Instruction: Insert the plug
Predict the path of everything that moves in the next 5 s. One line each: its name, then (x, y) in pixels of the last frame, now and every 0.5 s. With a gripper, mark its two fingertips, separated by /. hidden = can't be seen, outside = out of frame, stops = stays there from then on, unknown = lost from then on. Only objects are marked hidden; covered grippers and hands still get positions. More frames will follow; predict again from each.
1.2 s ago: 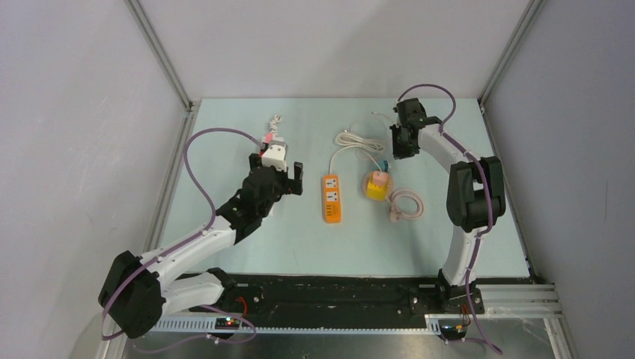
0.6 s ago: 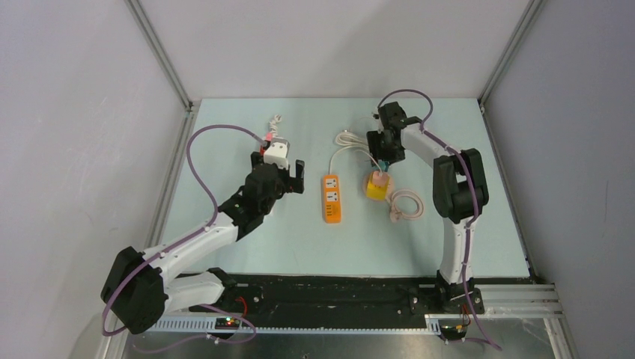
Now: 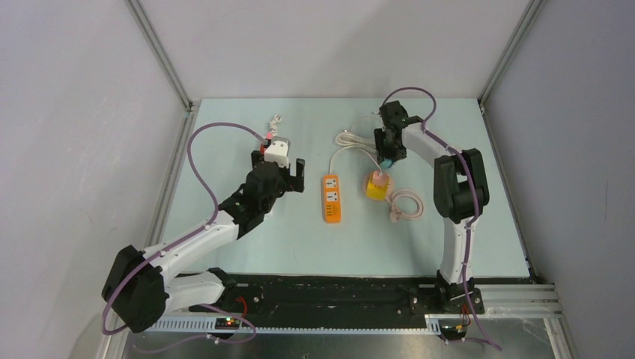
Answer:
teal plug: (387, 164) (381, 144) (373, 129) (347, 150) (332, 166) (328, 172) (328, 172) (328, 174) hidden hidden hidden
robot's left gripper: (274, 164)/(302, 169) (275, 150)/(304, 156) (301, 143)/(326, 158) (313, 147)/(333, 171) (321, 154)/(335, 180) (327, 165)/(333, 177) (329, 166)/(333, 174) (327, 170)/(331, 177) (313, 152)/(320, 154) (323, 171)/(330, 170) (328, 188)/(335, 187)
robot's right gripper: (382, 160)/(394, 159) (399, 122)/(410, 125) (363, 128)/(373, 132) (336, 147)/(345, 151) (326, 162)/(335, 165) (323, 168)/(332, 171) (323, 168)/(332, 171) (332, 153)/(349, 158) (375, 143)/(392, 152) (389, 160)/(415, 172) (401, 168)/(426, 177)

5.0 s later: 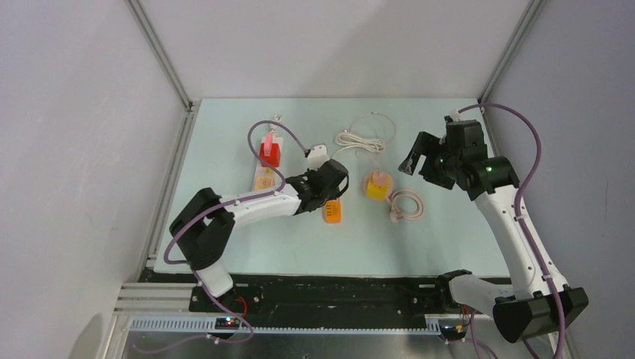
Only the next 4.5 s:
robot's left gripper: (328, 188)/(335, 187) (329, 189)/(336, 187) (328, 189)/(336, 187) (332, 190)/(339, 189) (336, 194)/(343, 193) (336, 196)/(343, 194) (316, 193)/(345, 191) (265, 164)/(295, 154) (197, 180)/(227, 166) (197, 181)/(229, 168)
robot's right gripper: (401, 167)/(426, 177) (403, 173)/(427, 182) (402, 175)/(426, 183) (404, 178)/(427, 187) (405, 186)/(429, 195) (408, 187)/(431, 196) (404, 185)/(427, 195) (414, 158)/(440, 171) (452, 133)/(480, 151) (451, 130)/(477, 149)

